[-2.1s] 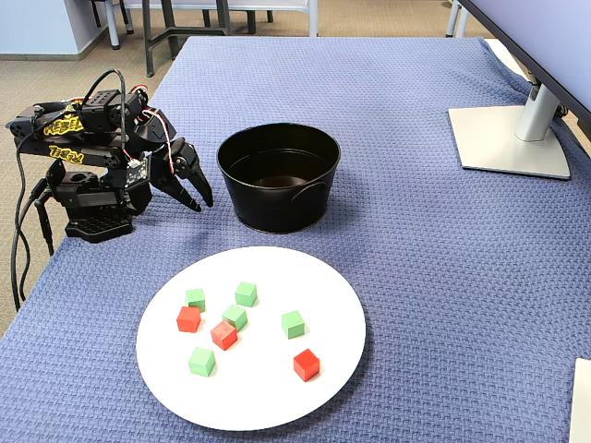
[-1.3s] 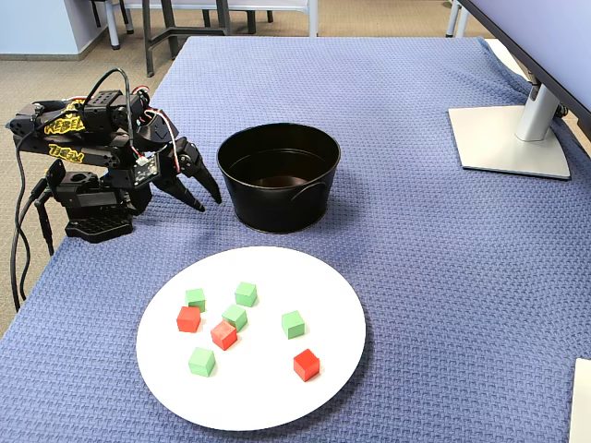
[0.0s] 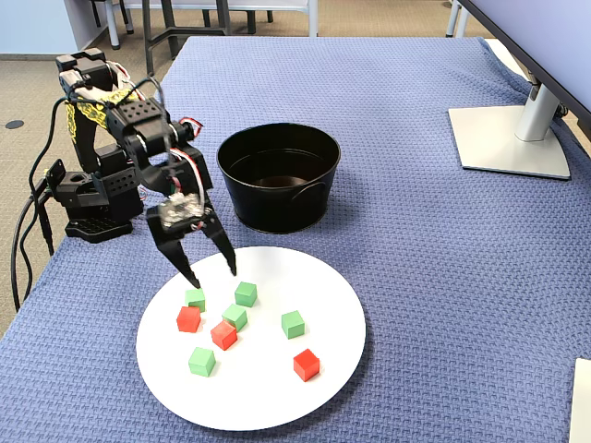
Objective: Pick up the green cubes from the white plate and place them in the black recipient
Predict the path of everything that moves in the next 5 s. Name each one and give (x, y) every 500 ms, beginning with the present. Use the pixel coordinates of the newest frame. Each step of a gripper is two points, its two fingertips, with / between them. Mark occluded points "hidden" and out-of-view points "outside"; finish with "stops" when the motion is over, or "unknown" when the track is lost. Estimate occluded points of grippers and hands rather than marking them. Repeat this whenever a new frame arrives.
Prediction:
green cube: (246, 294) (246, 294) (246, 294) (246, 294) (246, 294) (246, 294) (246, 294) (242, 290) (237, 284) (242, 226) (260, 150)
gripper: (203, 289)/(221, 283) (217, 283)/(243, 278) (222, 278)/(244, 282) (232, 285)/(254, 290) (238, 289)/(257, 292) (239, 295)/(253, 296) (241, 296)/(252, 297) (241, 296)/(246, 297) (240, 295)/(244, 295) (225, 224)/(228, 223) (253, 139)/(256, 137)

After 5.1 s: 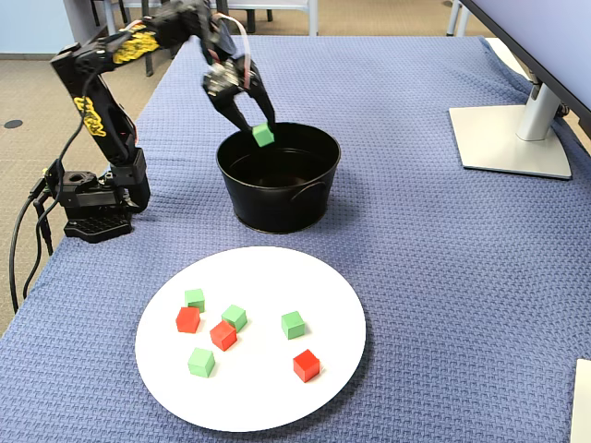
green cube: (263, 135) (268, 151) (273, 167) (276, 177) stops
gripper: (261, 137)/(264, 136) (273, 135)/(295, 123) (223, 227)/(249, 213) (204, 270)/(230, 256) (187, 286)/(214, 274) (183, 304)/(210, 292) (183, 310)/(211, 298) (182, 310)/(209, 298) (181, 312)/(205, 303) (182, 315)/(197, 309) (183, 316)/(187, 315)

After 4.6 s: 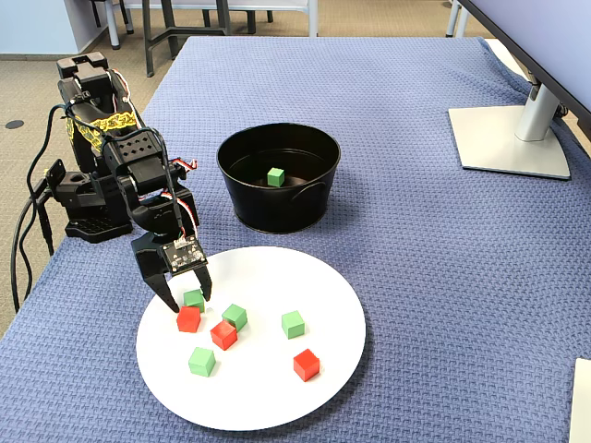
green cube: (194, 302) (189, 298) (202, 253) (241, 164) (258, 147) (249, 186) stops
gripper: (182, 315)/(195, 310) (184, 316)/(187, 315) (191, 272)/(194, 271) (253, 148)/(256, 147) (266, 130)/(284, 117) (249, 199)/(272, 186) (213, 274)/(237, 276) (216, 300)/(233, 310) (222, 310)/(239, 320) (226, 319)/(243, 330) (227, 321)/(232, 324)

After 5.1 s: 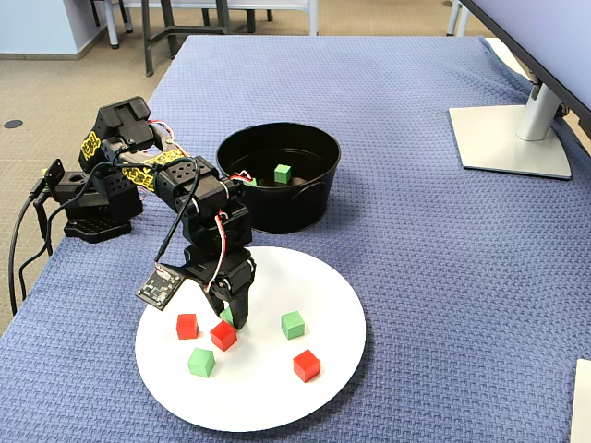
green cube: (232, 318) (225, 287) (242, 194) (273, 169) (284, 187) stops
gripper: (227, 321)/(230, 323) (223, 306)/(225, 307) (228, 193)/(230, 193) (268, 129)/(273, 127) (252, 175)/(271, 170) (233, 275)/(246, 272) (253, 319)/(273, 309) (264, 330)/(285, 317) (286, 319)/(306, 304) (290, 321)/(310, 306) (286, 316)/(308, 302)

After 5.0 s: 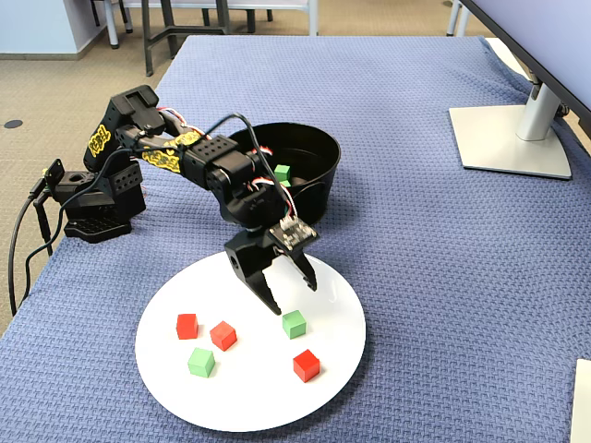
green cube: (295, 324) (295, 324) (295, 324) (295, 324) (295, 324) (289, 327) (289, 305) (277, 215) (269, 152) hidden hidden
gripper: (286, 316)/(308, 302) (277, 319)/(301, 305) (274, 336)/(298, 322) (278, 337)/(300, 324) (283, 338)/(301, 327) (285, 338)/(289, 336) (289, 328)/(292, 326) (264, 206)/(267, 205) (270, 149)/(272, 147) (276, 141)/(304, 122) (243, 239)/(267, 227)

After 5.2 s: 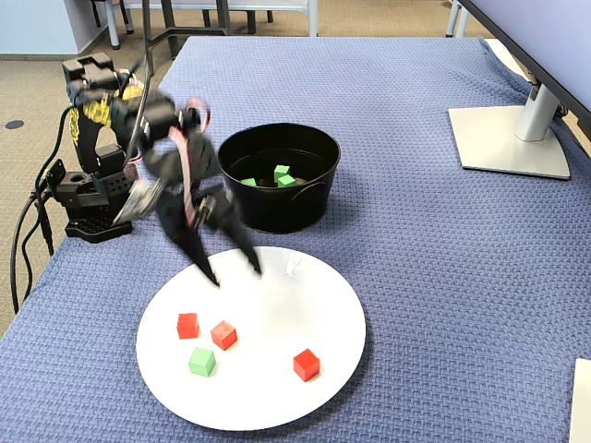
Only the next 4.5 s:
gripper: (223, 291)/(247, 285) (181, 320)/(196, 325) (178, 341)/(193, 352) (188, 348)/(203, 357) (200, 353)/(223, 356) (196, 337)/(225, 335) (195, 342)/(224, 337) (193, 340)/(222, 336) (187, 349)/(217, 348) (186, 357)/(216, 357)

